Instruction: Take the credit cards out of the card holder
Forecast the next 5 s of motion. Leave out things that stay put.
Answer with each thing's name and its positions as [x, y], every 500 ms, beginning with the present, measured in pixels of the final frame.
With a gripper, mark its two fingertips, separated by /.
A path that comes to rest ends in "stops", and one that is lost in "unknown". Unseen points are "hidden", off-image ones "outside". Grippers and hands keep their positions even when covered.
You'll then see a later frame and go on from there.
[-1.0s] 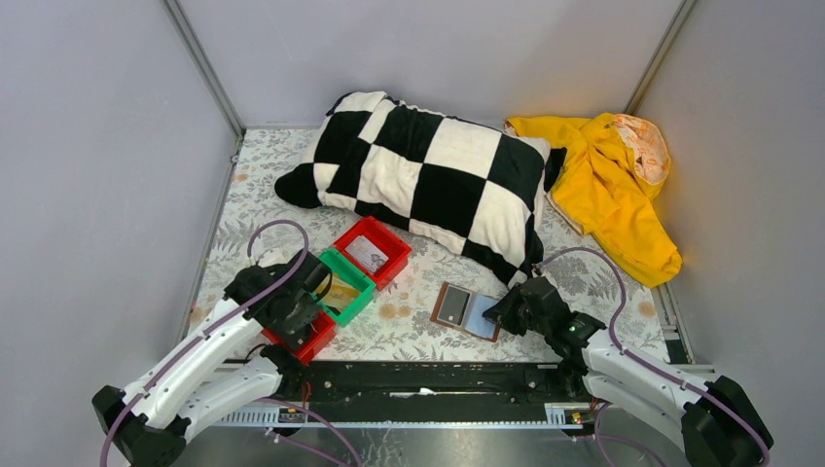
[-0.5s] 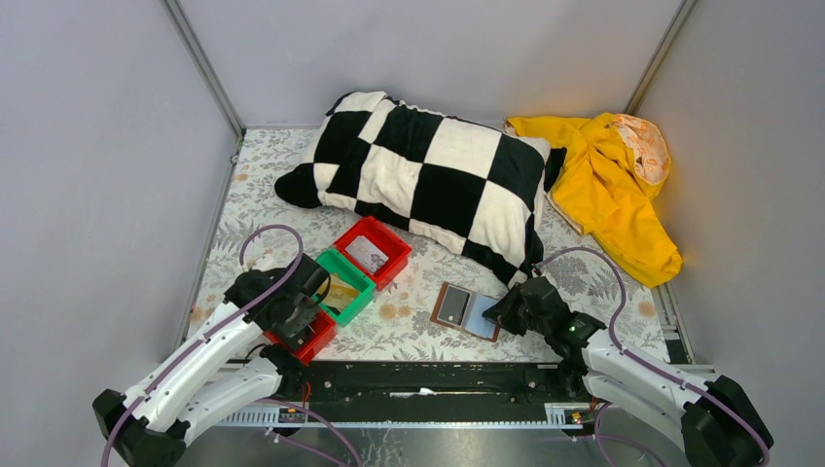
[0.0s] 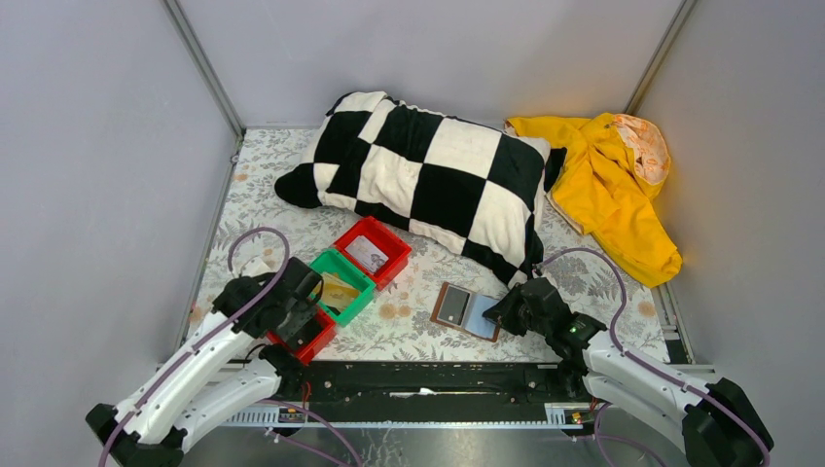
black credit card: [452, 306] [452, 306] [452, 306] [453, 307] [453, 306] [456, 306] [463, 307] [470, 308] [477, 306] [486, 298] [474, 289]
robot's left gripper: [296, 326]/[308, 314] [333, 293]/[347, 286] [424, 284]/[440, 283] [446, 297]/[454, 296] [444, 306]/[452, 305] [444, 308]/[452, 308] [452, 310]/[455, 310] [456, 310]/[456, 310] [456, 309]/[456, 309] [439, 304]/[449, 305] [417, 274]/[437, 274]
robot's right gripper: [483, 313]/[486, 315] [484, 314]/[487, 316] [480, 302]/[485, 305] [465, 305]/[469, 307] [464, 308]/[468, 310] [466, 308]/[470, 311] [469, 307]/[472, 310] [475, 307]/[475, 307] [482, 312]/[482, 312] [502, 310]/[502, 310] [481, 290]/[481, 290]

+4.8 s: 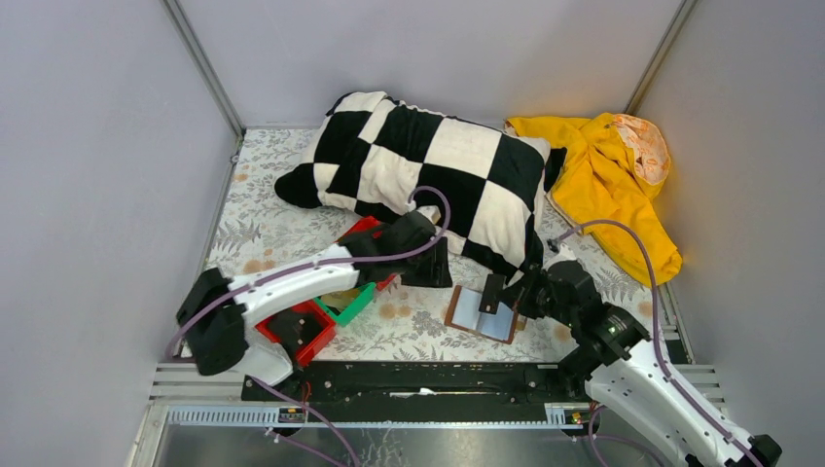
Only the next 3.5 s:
black credit card: [491, 293] [430, 282] [337, 302] [308, 314] [300, 322] stops
robot's left gripper: [432, 282]/[451, 284] [372, 250]/[397, 248] [337, 188]/[367, 183] [339, 193]/[369, 188] [347, 198]/[377, 194] [364, 190]/[393, 187] [410, 259]/[436, 258] [413, 275]/[443, 277]
robot's right gripper: [496, 294]/[496, 294] [442, 278]/[442, 278] [336, 300]/[336, 300] [298, 319]/[298, 319] [294, 317]/[305, 311] [397, 291]/[408, 287] [484, 298]/[499, 302] [502, 270]/[540, 281]

